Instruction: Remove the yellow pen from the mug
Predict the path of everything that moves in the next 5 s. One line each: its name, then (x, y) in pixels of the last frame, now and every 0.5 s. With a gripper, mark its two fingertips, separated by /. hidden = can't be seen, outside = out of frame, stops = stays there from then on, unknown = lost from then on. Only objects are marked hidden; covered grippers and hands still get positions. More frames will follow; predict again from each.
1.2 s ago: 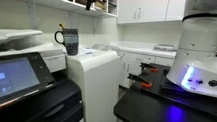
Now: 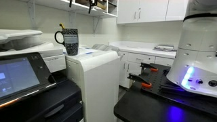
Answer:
yellow pen: (67, 38) (67, 38) (67, 38) (67, 38) (67, 38) (67, 38) (67, 38) (67, 38) (66, 37) (66, 35) (65, 28)
gripper: (88, 13)/(71, 7) (83, 16)/(67, 12) (79, 21)/(70, 18) (74, 23)/(70, 22) (72, 25)/(70, 24) (73, 28)/(71, 27) (72, 29)/(70, 28) (69, 32)/(68, 32) (66, 34)/(65, 33) (66, 33)/(66, 33) (65, 25)/(64, 25)

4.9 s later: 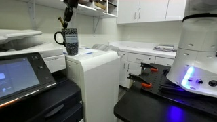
yellow pen: (66, 31) (64, 19) (67, 13) (74, 14) (87, 26) (96, 38) (103, 43) (94, 41) (93, 40) (94, 41) (96, 45)
gripper: (65, 28)/(65, 27) (63, 16)/(63, 16) (62, 4)/(62, 4) (73, 5)/(73, 5) (84, 22)/(85, 22) (92, 35)/(93, 35) (99, 40)/(100, 40) (91, 39)/(92, 39) (90, 37)/(91, 37) (90, 37)/(91, 37) (93, 41)/(94, 41)

